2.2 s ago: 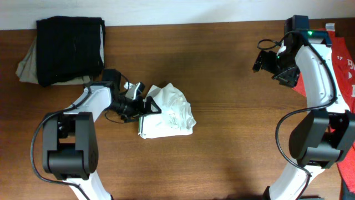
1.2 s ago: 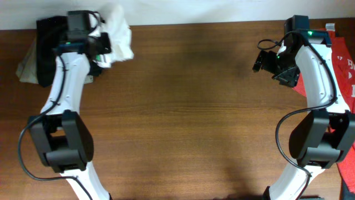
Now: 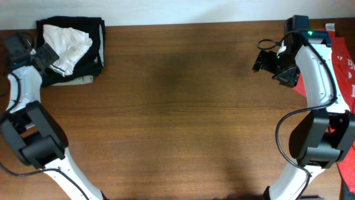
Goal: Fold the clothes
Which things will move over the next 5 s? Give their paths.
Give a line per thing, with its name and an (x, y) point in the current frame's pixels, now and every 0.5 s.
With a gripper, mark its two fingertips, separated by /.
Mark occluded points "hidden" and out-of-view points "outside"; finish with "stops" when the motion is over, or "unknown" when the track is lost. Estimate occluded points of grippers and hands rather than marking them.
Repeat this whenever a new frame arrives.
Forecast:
robot's left gripper: (29, 67)/(50, 53) (58, 51)/(58, 51) (77, 49)/(77, 49) (42, 45)/(45, 43) (45, 55)/(48, 54) (51, 44)/(55, 41) (43, 51)/(65, 37) (27, 54)/(57, 36) (36, 68)/(65, 50) stops
robot's right gripper: (255, 71)/(279, 82) (255, 71)/(279, 82) (255, 71)/(279, 82) (255, 71)/(279, 82) (255, 71)/(279, 82) (255, 71)/(279, 82) (255, 71)/(279, 82) (251, 73)/(274, 85) (271, 93)/(301, 107) (278, 109)/(310, 122) (268, 119)/(299, 121)

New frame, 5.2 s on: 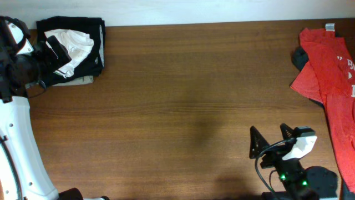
robot's left gripper: (36, 68)/(65, 50) (36, 68)/(65, 50) (36, 68)/(65, 50) (36, 68)/(65, 50) (36, 68)/(65, 50) (36, 68)/(65, 50) (56, 86)/(86, 70) (73, 125)/(103, 118) (85, 127)/(114, 124) stops
robot's right gripper: (253, 126)/(282, 124) (248, 118)/(275, 114) (249, 118)/(275, 117) (247, 121)/(273, 121) stops

